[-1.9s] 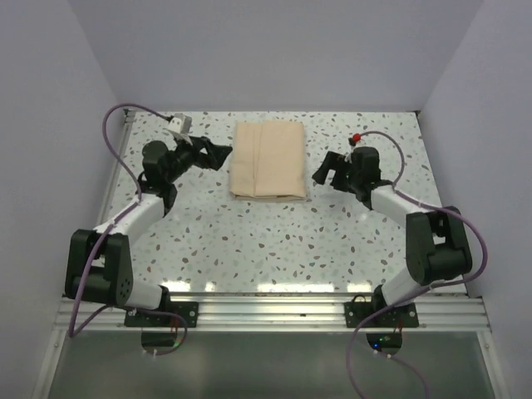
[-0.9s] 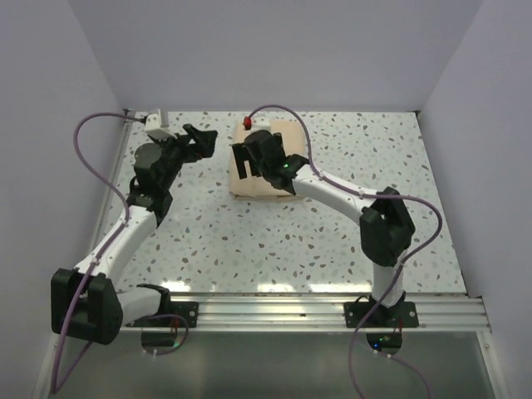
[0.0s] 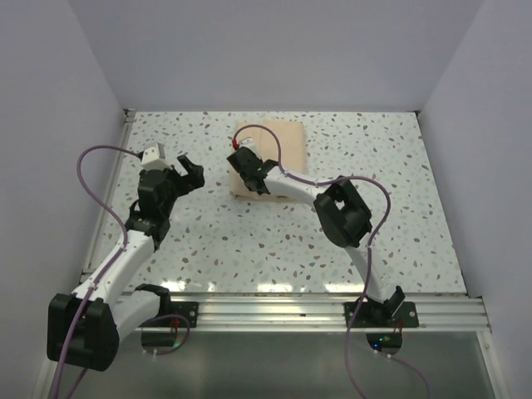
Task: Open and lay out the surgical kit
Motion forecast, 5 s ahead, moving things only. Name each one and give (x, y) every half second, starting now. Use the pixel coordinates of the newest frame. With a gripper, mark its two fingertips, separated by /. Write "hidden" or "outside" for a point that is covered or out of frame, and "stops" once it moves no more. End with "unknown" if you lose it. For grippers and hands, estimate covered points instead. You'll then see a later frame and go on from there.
beige cloth wrap: (269, 161) (269, 161) (272, 159) (292, 162) (297, 163) stops
robot's left gripper: (176, 176)/(201, 167) (177, 177)/(202, 168) (178, 177)/(202, 169) (185, 179)/(210, 172) (226, 168)/(252, 168) (263, 179)/(288, 186) (257, 179)/(282, 184) (253, 174)/(279, 178) (255, 182)/(276, 185) (266, 181)/(285, 185) (272, 185)/(272, 185)
robot's right gripper: (260, 180)/(262, 180) (263, 173)/(263, 173) (288, 152)/(288, 152) (361, 182)/(361, 182) (356, 176)/(380, 186) (355, 155)/(380, 167) (351, 154)/(377, 166) stops

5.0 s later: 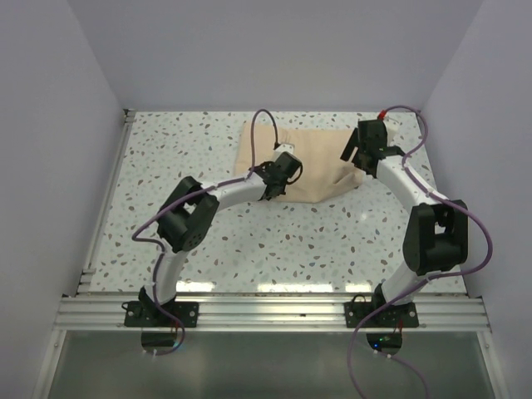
beige cloth wrap: (298, 164) (279, 166) (274, 167) (274, 167) (275, 167) (275, 167) (272, 168) (275, 172) (284, 187) (284, 193) (284, 193)
steel tray with surgical instruments: hidden hidden hidden hidden hidden hidden hidden (275, 162) (281, 171) stops
robot's left gripper: (272, 185)/(272, 185) (184, 156)/(206, 148) (183, 193)/(207, 184) (186, 190)/(208, 182) (186, 191)/(208, 183) (186, 191)/(209, 183) (178, 181)/(203, 171) (169, 168)/(196, 156) (167, 203)/(192, 190) (167, 217)/(191, 204) (175, 205)/(194, 193)
robot's right gripper: (351, 157)/(376, 169) (341, 156)/(366, 166) (336, 136)/(361, 144) (347, 153)/(366, 159) (349, 156)/(351, 156) (350, 155)/(350, 155) (321, 146)/(322, 146) (349, 204)/(349, 204) (354, 230)/(371, 245) (347, 224)/(369, 241) (342, 219)/(365, 232)

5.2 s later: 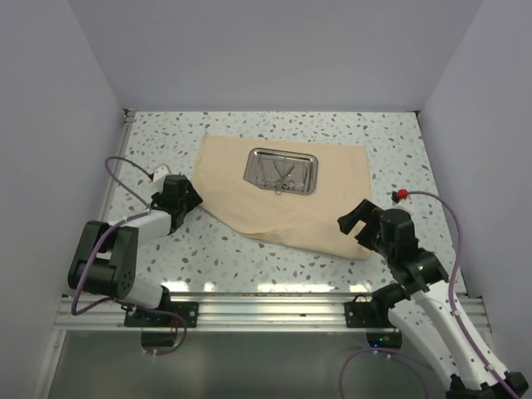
robot's left gripper: (178, 207)/(195, 196) (188, 198)/(190, 196) (188, 189)/(189, 189) (182, 190)/(191, 184) (183, 187)/(188, 184) (186, 181)/(186, 181) (174, 170)/(174, 170) (185, 205)/(202, 197) (206, 204)/(220, 197) (205, 212)/(219, 205) (207, 208)/(216, 203)
robot's right gripper: (340, 219)/(363, 232) (336, 219)/(360, 230) (337, 218)/(361, 229) (337, 219)/(361, 229) (336, 219)/(361, 229) (336, 218)/(361, 228) (334, 214)/(359, 223) stops

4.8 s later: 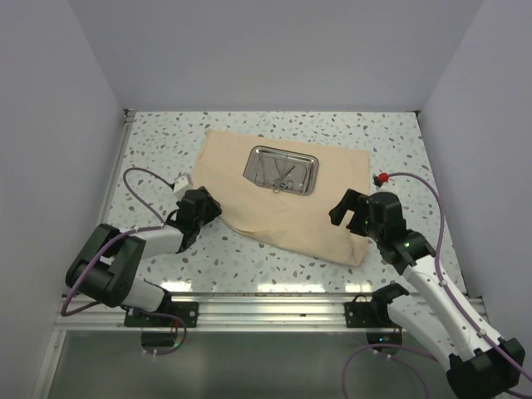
robot's left gripper: (206, 210)/(218, 203) (214, 202)/(219, 199) (217, 203)/(217, 203) (216, 199)/(216, 199) (220, 208)/(220, 208) (222, 210)/(225, 208) (225, 206)/(228, 205) (228, 201)/(234, 200) (233, 199)/(239, 197) (244, 197)/(244, 197) (241, 195)/(241, 195)

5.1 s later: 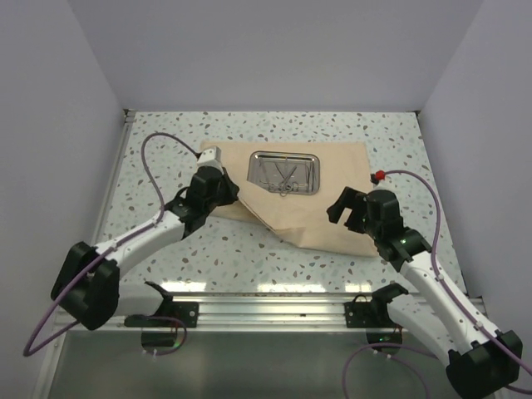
beige cloth wrap: (288, 195) (284, 199) (276, 210) (275, 214) (274, 215) (272, 210) (281, 244) (280, 253) (279, 254) (279, 254) (280, 248)
steel tray with surgical instruments: (283, 173) (283, 174) (282, 175) (282, 175) (282, 175) (282, 175) (295, 197) stops
robot's left gripper: (237, 188)/(237, 188) (218, 208)/(218, 208) (200, 253)/(205, 253) (189, 259)/(217, 256) (197, 247)/(224, 245) (198, 243)/(225, 240) (200, 231)/(228, 227) (202, 209)/(231, 207) (196, 180)/(219, 173) (212, 166)/(230, 161) (234, 162)/(234, 162)
robot's right gripper: (329, 209)/(354, 217) (330, 207)/(355, 214) (328, 212)/(353, 219) (316, 242)/(340, 250) (322, 252)/(322, 252) (342, 250)/(342, 250) (380, 278)/(401, 265) (356, 247)/(384, 252) (371, 199)/(394, 218) (377, 201)/(393, 222) (372, 201)/(373, 202)

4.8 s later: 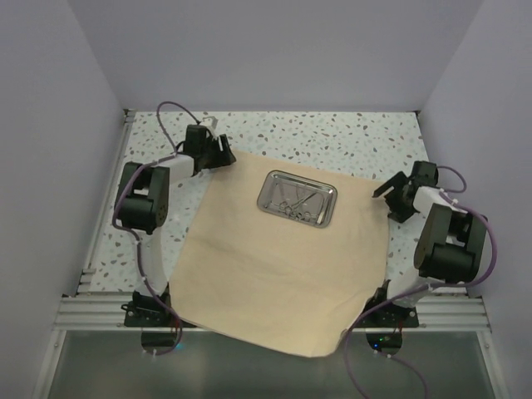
beige cloth wrap: (279, 254) (280, 242) (285, 220) (277, 208) (273, 205) stops
steel tray with surgical instruments: (297, 199) (296, 192) (288, 171) (279, 158) (275, 154) stops
robot's left gripper: (221, 163)/(235, 161) (235, 161)/(235, 161) (217, 148)/(217, 148) (207, 129)/(207, 129) (191, 138)/(212, 131) (191, 142)/(215, 136) (245, 192)/(266, 193) (248, 204)/(269, 205) (246, 211)/(268, 212) (245, 220)/(268, 223) (250, 238)/(274, 242)
robot's right gripper: (374, 197)/(388, 214) (361, 190)/(362, 191) (350, 146)/(350, 146) (354, 144)/(354, 144) (351, 145)/(355, 150) (354, 140)/(370, 157) (335, 166)/(346, 176) (336, 167)/(346, 176) (336, 167)/(345, 176) (334, 175)/(338, 179) (336, 174)/(336, 175)

